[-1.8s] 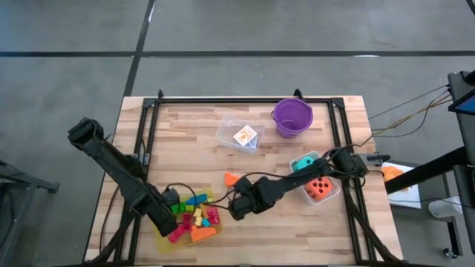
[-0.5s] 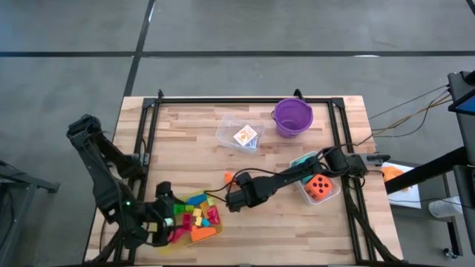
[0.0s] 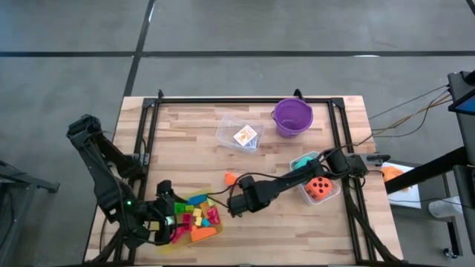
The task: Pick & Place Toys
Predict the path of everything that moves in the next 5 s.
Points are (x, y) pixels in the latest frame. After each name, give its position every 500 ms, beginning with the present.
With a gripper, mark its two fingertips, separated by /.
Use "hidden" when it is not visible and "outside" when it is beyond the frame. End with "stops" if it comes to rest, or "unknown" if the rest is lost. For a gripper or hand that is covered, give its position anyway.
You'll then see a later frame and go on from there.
small pink block: hidden hidden hidden hidden hidden (230, 205) (225, 205) (222, 202) (221, 202) (221, 202) (218, 205)
robot's left gripper: (189, 203)/(189, 223) (188, 205)/(188, 226) (188, 208)/(188, 228) (188, 208)/(188, 228) (187, 209)/(188, 228) (189, 205)/(194, 221) (208, 203)/(214, 215) (219, 198)/(226, 207) (223, 200)/(229, 208) (225, 206)/(227, 208) (218, 209)/(219, 212)
robot's right gripper: (243, 199)/(253, 196) (243, 198)/(249, 196) (241, 200)/(250, 196) (243, 197)/(248, 195) (242, 201)/(247, 197) (236, 208)/(239, 202) (225, 210)/(227, 202) (223, 206)/(225, 199) (223, 206)/(225, 199) (222, 207)/(224, 199) (221, 214)/(227, 196)

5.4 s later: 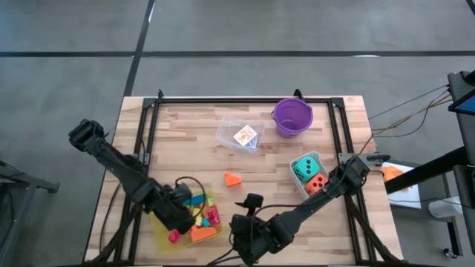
robot's left gripper: (188, 211)/(190, 214) (172, 219)/(175, 222) (175, 216)/(178, 219) (179, 217)/(182, 219) (181, 217)/(183, 220) (178, 216)/(184, 223) (175, 218)/(182, 226) (175, 216)/(182, 226) (179, 207)/(185, 217) (179, 201)/(183, 212) (179, 201)/(183, 212)
robot's right gripper: (229, 222)/(235, 203) (237, 221)/(242, 203) (237, 223)/(241, 204) (236, 222)/(240, 204) (236, 223)/(240, 204) (236, 223)/(240, 204) (236, 223)/(240, 204) (237, 225)/(240, 206) (236, 204)/(238, 187) (239, 191)/(238, 174) (235, 185)/(235, 171)

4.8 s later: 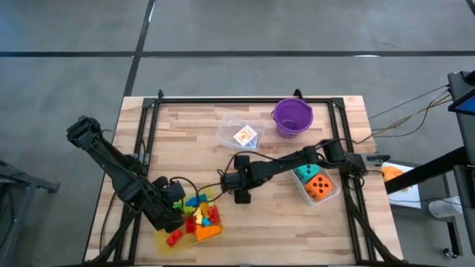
orange wedge block: hidden hidden hidden (226, 187) (226, 187) (226, 187) (225, 194) (224, 198) (222, 202) (219, 201) (217, 201)
robot's left gripper: (179, 201)/(183, 212) (179, 201)/(183, 212) (179, 201)/(183, 212) (179, 201)/(183, 212) (178, 202)/(183, 212) (179, 202)/(183, 213) (187, 198)/(192, 209) (204, 202)/(208, 212) (215, 200)/(219, 209) (220, 203)/(222, 212) (221, 204)/(222, 209)
robot's right gripper: (237, 186)/(237, 170) (237, 182)/(237, 174) (234, 180)/(234, 177) (234, 181)/(234, 181) (234, 182)/(234, 182) (235, 178)/(235, 178) (233, 183)/(233, 183) (230, 190)/(230, 189) (227, 192)/(227, 192) (222, 191)/(222, 191) (221, 190)/(221, 190)

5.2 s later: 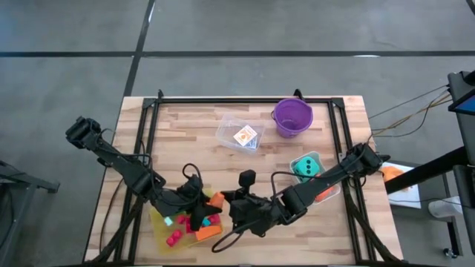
orange wedge block: (216, 201) (215, 202) (211, 200) (191, 198) (186, 207) (183, 214) (183, 215) hidden hidden hidden hidden
robot's left gripper: (220, 205)/(222, 209) (220, 205)/(222, 210) (214, 203)/(215, 208) (188, 202)/(191, 207) (174, 215)/(177, 219) (169, 216)/(172, 221) (171, 215)/(174, 220) (178, 209)/(181, 214) (174, 213)/(177, 219) (161, 219)/(164, 224) (160, 218)/(164, 223)
robot's right gripper: (221, 191)/(221, 191) (221, 198)/(222, 189) (224, 208)/(225, 191) (235, 207)/(240, 190) (250, 205)/(258, 190) stops

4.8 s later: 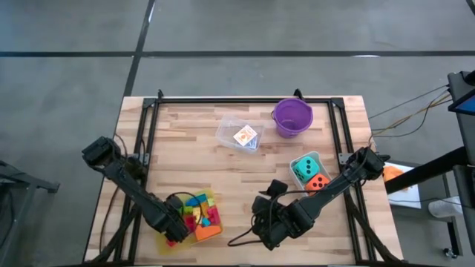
robot's left gripper: (159, 217)/(163, 221) (169, 219)/(172, 224) (173, 215)/(176, 220) (180, 219)/(183, 225) (181, 219)/(184, 224) (177, 216)/(184, 229) (173, 212)/(181, 227) (189, 195)/(190, 213) (203, 188)/(194, 208) (200, 163)/(193, 181) (201, 155)/(197, 172)
robot's right gripper: (253, 208)/(260, 192) (252, 209)/(259, 193) (252, 210)/(258, 194) (253, 211)/(258, 195) (253, 212)/(258, 196) (253, 212)/(258, 196) (252, 212)/(258, 196) (253, 203)/(256, 196) (262, 194)/(262, 194) (274, 188)/(274, 188) (289, 170)/(289, 169)

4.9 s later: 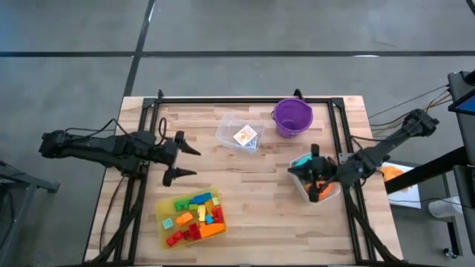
robot's right gripper: (286, 172)/(286, 172) (290, 176)/(290, 176) (296, 171)/(296, 170) (301, 169)/(301, 169) stops

